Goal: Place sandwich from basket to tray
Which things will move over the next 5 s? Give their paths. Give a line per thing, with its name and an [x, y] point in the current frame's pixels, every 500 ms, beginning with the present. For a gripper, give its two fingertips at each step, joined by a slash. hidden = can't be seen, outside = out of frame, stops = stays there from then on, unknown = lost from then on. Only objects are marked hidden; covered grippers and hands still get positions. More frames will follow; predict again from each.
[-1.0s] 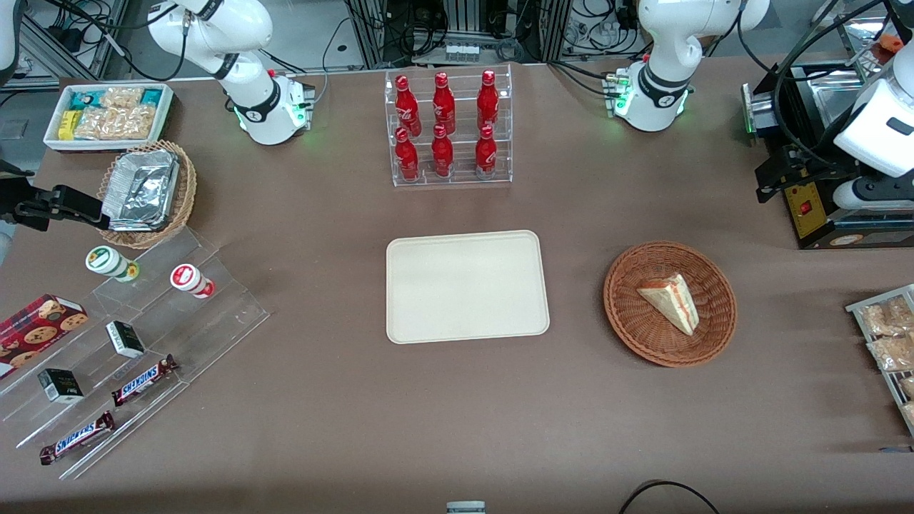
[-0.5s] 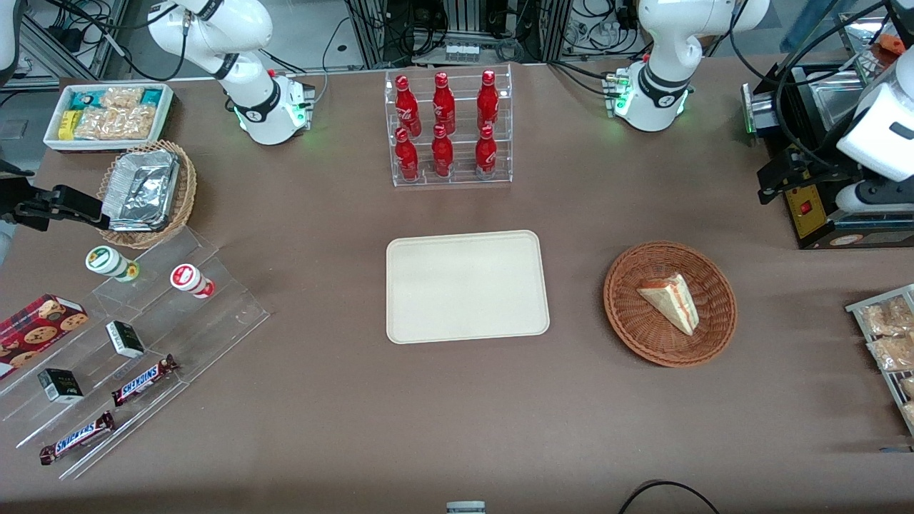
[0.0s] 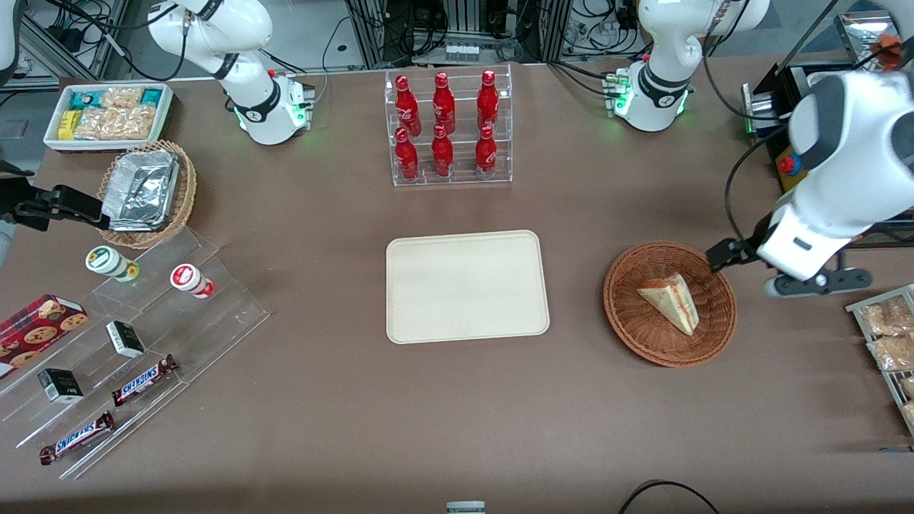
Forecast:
triangular sandwich: [671, 303] [671, 303] [671, 303] [673, 305] [639, 300] [594, 293] [545, 287] [473, 288] [459, 291] stops
gripper: [712, 271]/[762, 265] [683, 294]/[716, 274] [669, 289]/[699, 269] [659, 297]/[682, 281] [675, 295]/[685, 288] [649, 266]/[658, 263] [533, 257]/[542, 256] [465, 266]/[472, 265] [455, 275]/[463, 274] [456, 276]/[464, 275] [435, 275]/[470, 272]

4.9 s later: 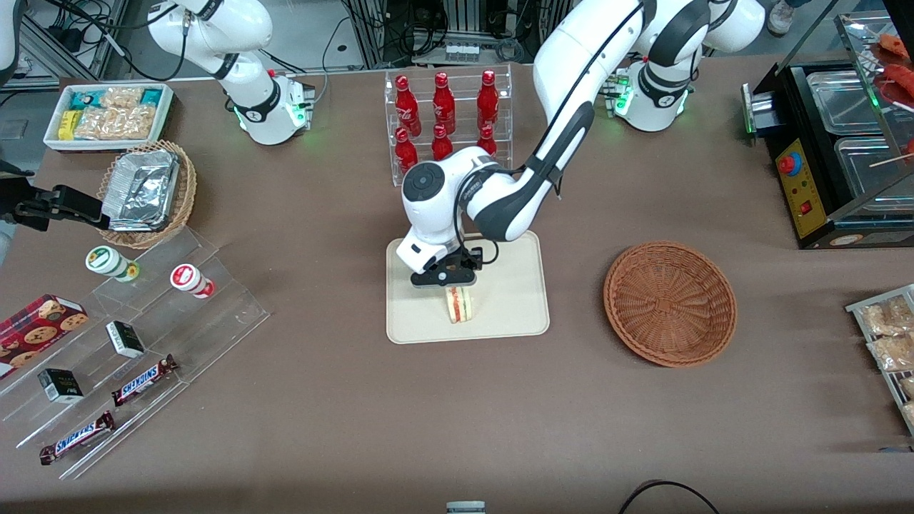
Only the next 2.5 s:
gripper: [441, 277]/[469, 275] [458, 262]/[503, 252] [584, 243]/[637, 228] [717, 215]/[776, 207] [773, 203]/[834, 201] [769, 203]/[830, 202]

